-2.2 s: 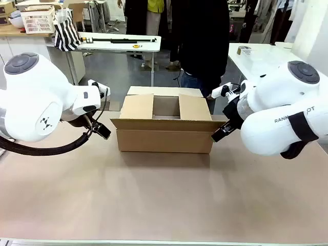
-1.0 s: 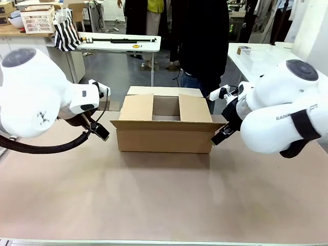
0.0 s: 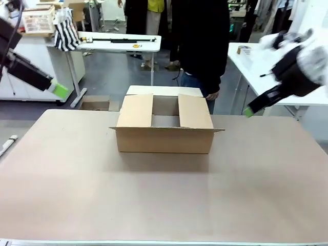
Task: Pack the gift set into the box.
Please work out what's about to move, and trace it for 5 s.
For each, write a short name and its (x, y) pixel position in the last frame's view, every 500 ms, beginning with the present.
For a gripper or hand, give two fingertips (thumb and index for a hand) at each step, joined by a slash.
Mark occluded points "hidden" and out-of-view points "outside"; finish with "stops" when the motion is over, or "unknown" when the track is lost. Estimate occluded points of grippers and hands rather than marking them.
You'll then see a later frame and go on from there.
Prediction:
small white digital clock: hidden hidden (296, 70) (296, 70) (296, 70) (289, 50) (272, 35) (252, 33) (255, 57) (252, 58) (251, 58)
hand on the left: (216, 96)/(209, 99) (222, 93)/(215, 97) (237, 81)/(231, 85) (277, 59)/(277, 63) (297, 72)/(303, 73) (288, 50)/(293, 53) (273, 34)/(278, 39) (258, 34)/(261, 39) (259, 54)/(256, 60) (257, 56)/(254, 61) (269, 57)/(268, 62)
robot's left gripper: (63, 92)/(51, 80) (62, 99)/(54, 92) (45, 73)/(53, 84) (46, 55)/(56, 70) (38, 50)/(49, 66) (62, 51)/(63, 67) (143, 68)/(123, 75) (144, 65)/(124, 73) (179, 71)/(155, 75) (175, 100)/(152, 96) (178, 111)/(156, 107)
robot's right gripper: (268, 105)/(247, 114) (262, 98)/(243, 104) (289, 49)/(287, 41) (262, 106)/(278, 99) (270, 89)/(289, 81) stops

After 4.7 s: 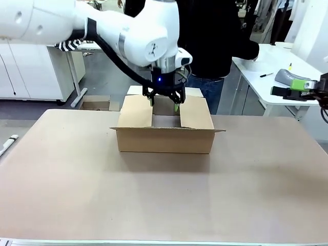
gray pencil case: (294, 79) (296, 72) (283, 49) (258, 28) (263, 50) (260, 57) stops
white marker with black cap: (266, 75) (266, 75) (266, 75) (266, 75) (266, 75) (266, 75) (266, 75) (269, 66) (274, 52) hidden hidden
hand on the left: (257, 56)/(254, 61) (277, 58)/(278, 63) (278, 45)/(282, 50) (258, 31)/(264, 35) (271, 48)/(272, 55) (265, 56)/(269, 60) (265, 68)/(270, 70) (269, 66)/(274, 65) (272, 54)/(275, 52) (266, 58)/(269, 58) (274, 61)/(277, 63)
hand on the right: outside outside outside (251, 24)/(252, 29) (255, 35)/(257, 39) (257, 42)/(259, 46) outside outside outside outside outside
robot's left gripper: (177, 110)/(155, 105) (173, 107)/(151, 103) (158, 100)/(137, 98) (156, 113)/(136, 108) (149, 108)/(130, 102) (147, 98)/(127, 93) (137, 94)/(115, 88) (126, 93)/(103, 89) (118, 96)/(94, 98) (115, 99)/(92, 105) (109, 104)/(89, 114)

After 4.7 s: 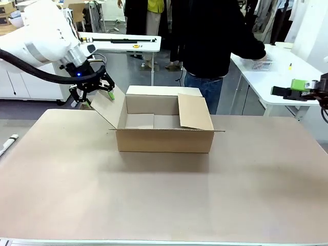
hand on the left: (263, 59)/(266, 60) (280, 62)/(283, 64) (291, 64)/(294, 67) outside outside outside (242, 84)/(239, 91) (226, 88)/(222, 93) (209, 92)/(204, 95) outside outside
robot's right gripper: (271, 91)/(290, 83) (271, 91)/(290, 83) (256, 95)/(267, 86) (216, 65)/(197, 58) (210, 67)/(188, 64) (210, 67)/(188, 64) (210, 70)/(187, 69) (207, 78)/(184, 78) (198, 96)/(175, 99) (192, 104)/(170, 107) (194, 105)/(174, 111)

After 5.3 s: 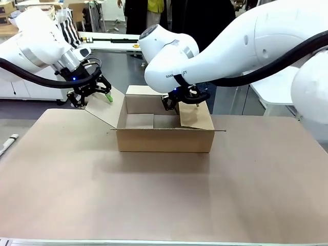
white plastic basket: hidden hidden hidden hidden (183, 67) (179, 68) (172, 69) (164, 71) (166, 74) (166, 96) (166, 110)
gray pencil case: hidden hidden hidden hidden (184, 65) (180, 65) (174, 65) (166, 67) (168, 70) (169, 93) (169, 109)
small white digital clock: hidden hidden hidden hidden (190, 59) (190, 61) (186, 61) (176, 63) (179, 65) (180, 86) (181, 100)
hand on the left: outside outside outside outside (157, 61)/(157, 72) (151, 59)/(150, 68) (145, 58)/(141, 66) (133, 62)/(131, 70) (135, 65)/(131, 72) (134, 85)/(129, 91) (133, 97)/(128, 102)
hand on the right: outside outside outside outside outside outside (203, 59)/(205, 67) (195, 61)/(198, 68) (198, 65)/(201, 70) (199, 87)/(204, 92) (200, 100)/(207, 106)
robot's right gripper: (197, 106)/(178, 113) (204, 99)/(184, 106) (216, 91)/(196, 98) (219, 92)/(198, 99) (224, 94)/(202, 99) (234, 101)/(212, 97) (240, 109)/(220, 101) stops

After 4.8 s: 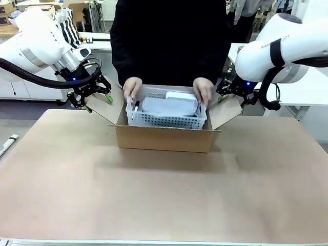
white plastic basket: (167, 109) (166, 112) (165, 116) stops
gray pencil case: (169, 107) (168, 113) (167, 118) (167, 121) stops
small white digital clock: (181, 98) (181, 104) (180, 109) (180, 112) stops
white marker with black cap: (136, 109) (136, 114) (136, 119) (136, 122) stops
hand on the left: (133, 97)/(128, 102) outside outside outside outside outside outside outside outside outside (125, 101)/(124, 107)
robot's left gripper: (111, 102)/(91, 111) (111, 102)/(91, 111) (111, 102)/(91, 111) (111, 102)/(91, 111) (111, 102)/(91, 111) (111, 102)/(91, 111) (106, 91)/(86, 102) (51, 61)/(48, 81) (29, 65)/(51, 87) (23, 58)/(42, 81) (26, 62)/(44, 84)
robot's right gripper: (240, 108)/(220, 100) (240, 108)/(220, 100) (240, 108)/(220, 100) (240, 108)/(220, 100) (240, 108)/(220, 100) (240, 108)/(220, 100) (240, 99)/(220, 90) (280, 96)/(274, 70) (311, 102)/(319, 70) (308, 100)/(314, 68) (308, 101)/(314, 69)

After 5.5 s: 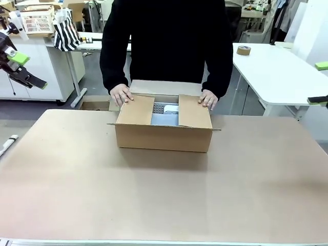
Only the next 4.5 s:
brown cardboard box: (165, 120) (165, 121) (165, 122) (165, 122) (165, 122) (166, 126) (167, 132) (166, 134) (166, 145) (166, 145)
hand on the left: (130, 94)/(133, 100) (123, 97)/(126, 109) (116, 100)/(119, 118) (117, 103)/(119, 123) (142, 107)/(141, 120) (150, 110)/(143, 123) (149, 105)/(136, 114) (153, 103)/(144, 107) (150, 111)/(140, 115) (150, 111)/(140, 115)
hand on the right: (201, 96)/(199, 103) (189, 95)/(191, 103) (178, 95)/(183, 103) (168, 95)/(176, 104) (170, 95)/(175, 103) (181, 103)/(187, 109) (189, 110)/(202, 114) (177, 103)/(189, 108) (176, 112)/(190, 117) (177, 112)/(190, 117)

